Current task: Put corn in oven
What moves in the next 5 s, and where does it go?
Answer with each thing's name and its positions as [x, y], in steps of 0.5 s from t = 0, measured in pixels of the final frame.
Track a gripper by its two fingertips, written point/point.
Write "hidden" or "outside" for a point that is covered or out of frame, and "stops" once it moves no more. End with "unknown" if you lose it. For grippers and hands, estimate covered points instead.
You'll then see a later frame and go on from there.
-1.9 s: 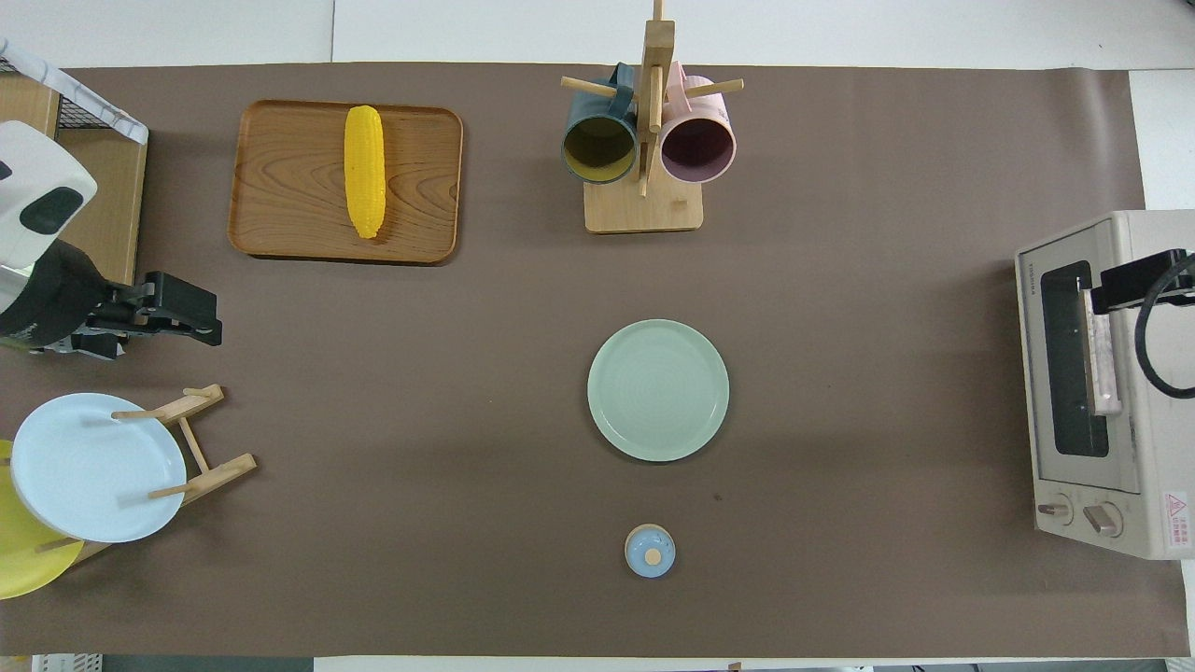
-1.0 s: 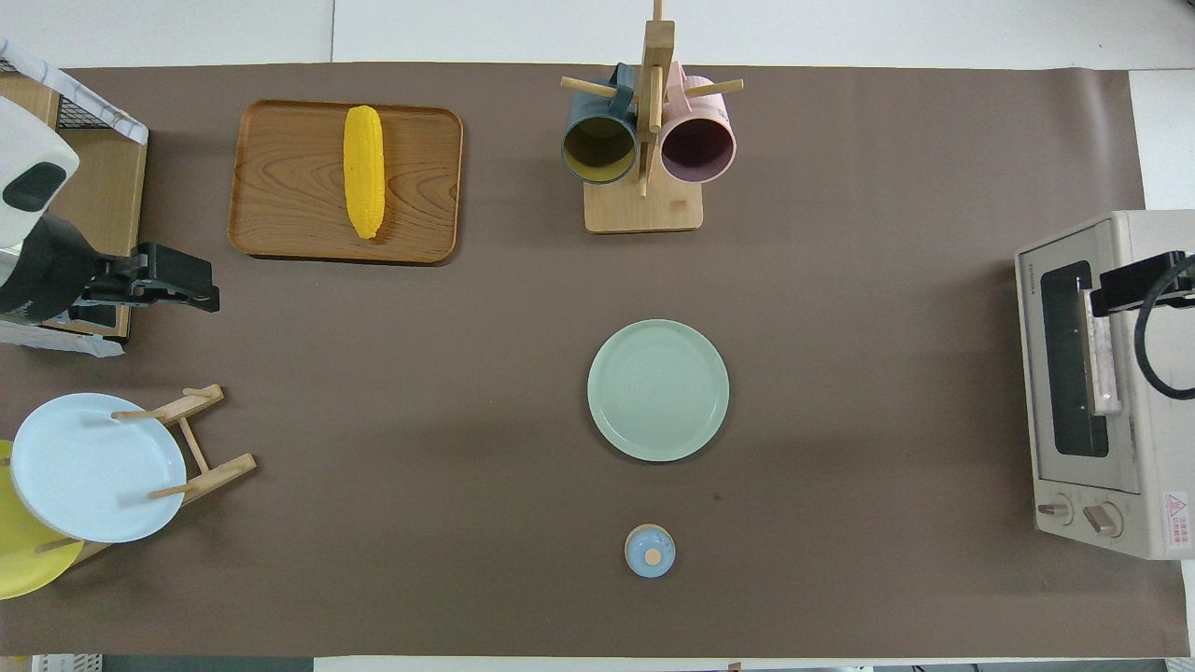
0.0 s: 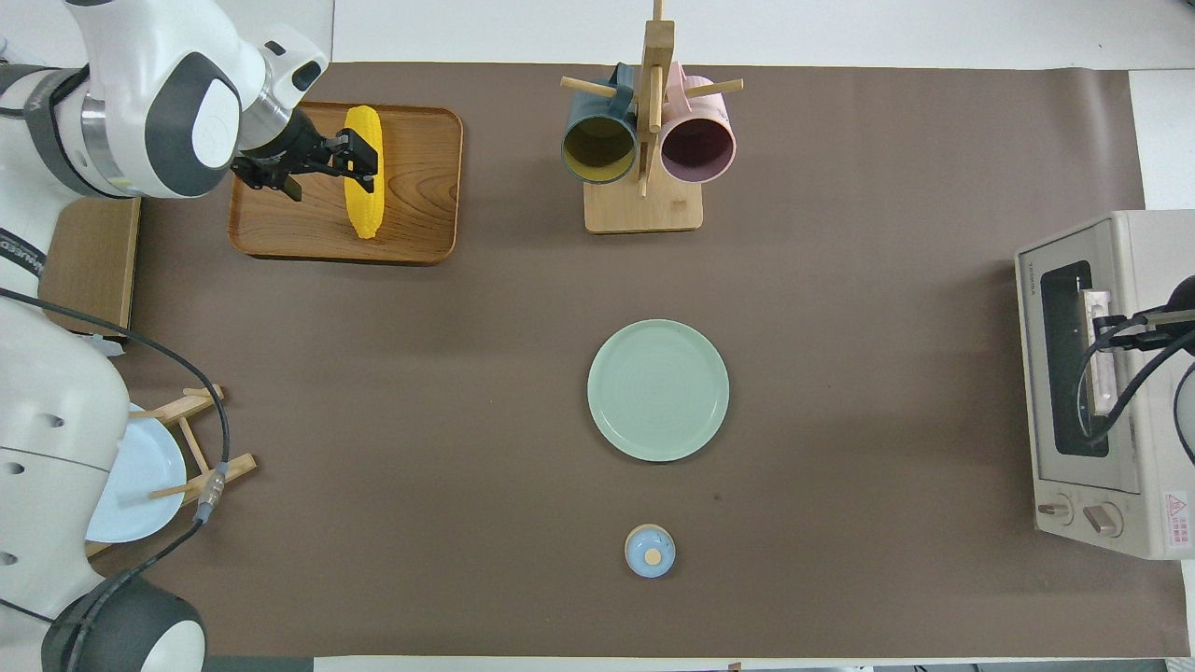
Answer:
yellow corn cob: [364, 172] [364, 172] [364, 172] [364, 172] [361, 164] [397, 210] [535, 340] [639, 408] [657, 404] [654, 392] [654, 390]
oven door with glass window: [1077, 355] [1077, 355] [1075, 355] [1056, 356] [1021, 359] [990, 361] [976, 364] stops
robot's left gripper: [365, 176]/[299, 184] [388, 181]/[325, 182] [387, 176]/[324, 177] [381, 180]/[340, 180] [377, 173]/[340, 175] [424, 223]/[380, 232] [593, 376]/[549, 388] [671, 412]/[632, 422] [686, 390]/[649, 401] [687, 384]/[636, 399] [662, 358]/[596, 380]
robot's right gripper: [1114, 342]/[1113, 342] [1124, 356]/[1123, 356] [1114, 361]/[1113, 361] [1085, 360]/[1084, 360] [993, 357]/[992, 357] [926, 352]/[926, 352] [905, 354]/[905, 355] [896, 356]/[895, 356] [856, 346]/[853, 347] [884, 326]/[832, 335] [900, 325]/[830, 335]

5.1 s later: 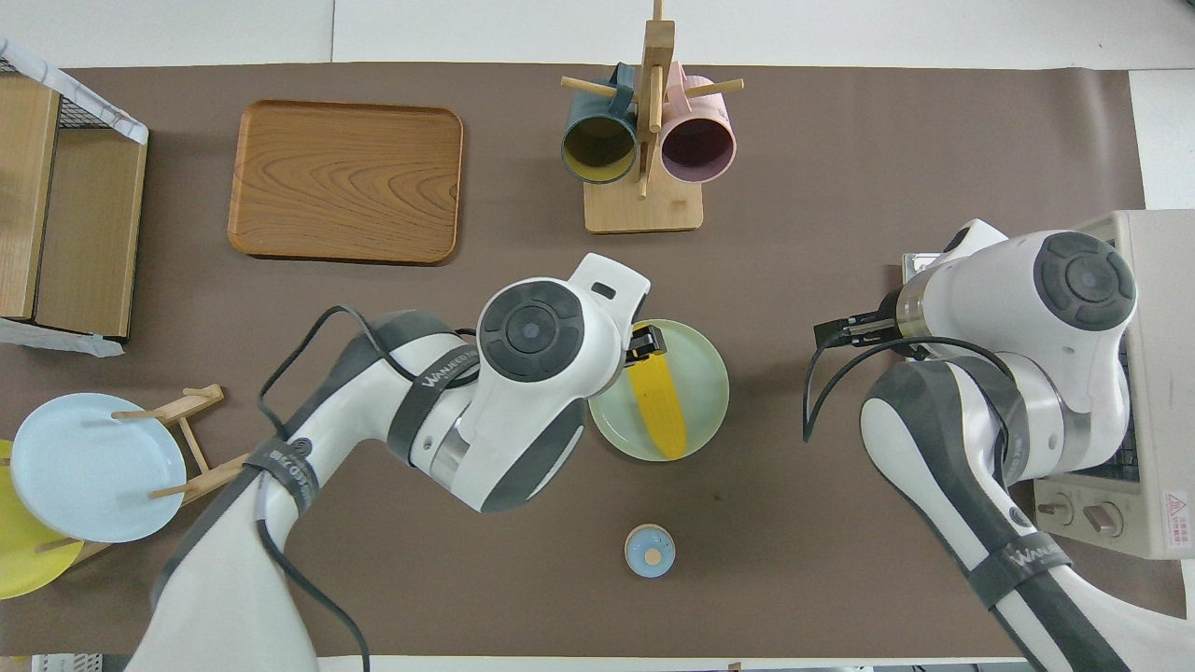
yellow corn cob: [654, 390] [654, 390] [654, 390] [654, 390] [654, 390] [660, 388] [777, 352] [872, 323] hidden [1036, 361] [1039, 363]
pale green plate: [657, 390] [657, 390] [657, 390] [657, 390] [657, 390] [664, 388] [784, 352] [881, 323] hidden [1056, 355] [1059, 356]
robot's left gripper: [638, 347]/[570, 370] [487, 314]/[409, 335] [279, 323]/[192, 332] [206, 370]/[101, 375] [204, 345]/[105, 351] [187, 333]/[83, 338] stops
robot's right gripper: [898, 325]/[829, 336] [782, 341]/[707, 353] [599, 381]/[534, 395] [579, 389]/[549, 396] [608, 399]/[577, 406] [600, 404]/[599, 404] [658, 386]/[656, 386] [882, 359]/[881, 359] [963, 379]/[961, 379] [996, 375]/[995, 376] [1007, 377]/[985, 383]

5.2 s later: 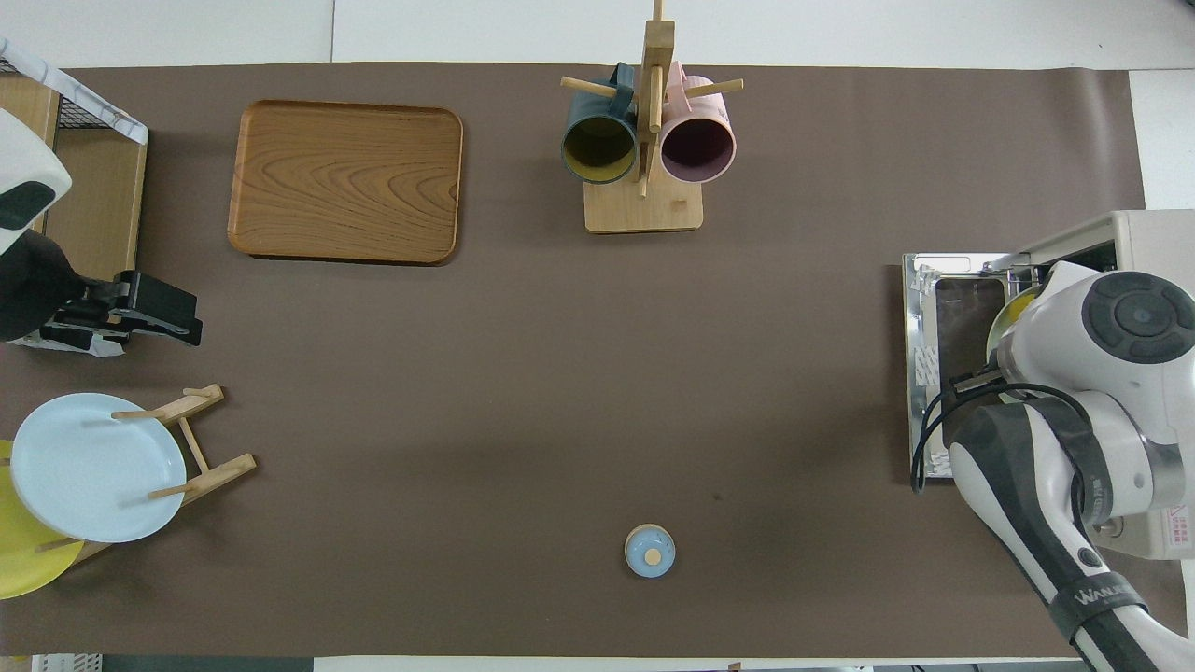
yellow corn cob: [1040, 364] hidden hidden [1061, 366] [1061, 366] [1084, 368] hidden hidden hidden hidden hidden
pale green plate: [1061, 357] hidden [1064, 358] [1064, 358] [1064, 358] [1087, 358] hidden hidden hidden [1132, 360] [1132, 360]
oven door with glass window: [969, 366] [969, 366] [969, 366] [969, 366] [970, 366] [999, 361] [1062, 355] [1077, 355] stops
robot's right gripper: [1007, 375]/[982, 382] [966, 342]/[951, 347] [895, 349]/[894, 349] [893, 356]/[893, 356] [899, 364]/[898, 364] [932, 361]/[931, 361] [1070, 353]/[1069, 353] [1101, 352]/[1100, 352] [1127, 319]/[1108, 325] [1140, 284]/[1060, 305] [1134, 296]/[1036, 316]

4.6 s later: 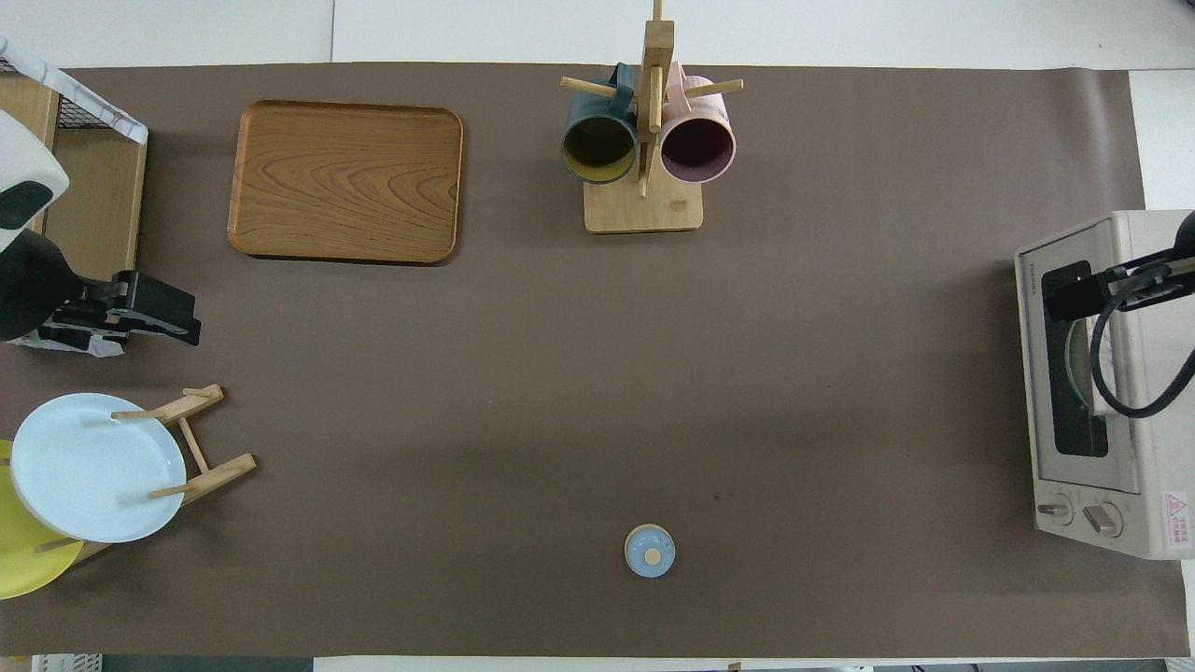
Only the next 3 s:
robot's left gripper: [183, 329]/[79, 335] [181, 329]/[77, 335] [158, 335]/[48, 341] [104, 357]/outside [104, 357]/outside [94, 364]/outside [187, 335]/[83, 340]
robot's right gripper: [1149, 284]/[1059, 307] [1130, 296]/[1032, 316] [1132, 293]/[1033, 314] [1151, 293]/[1050, 307] stops

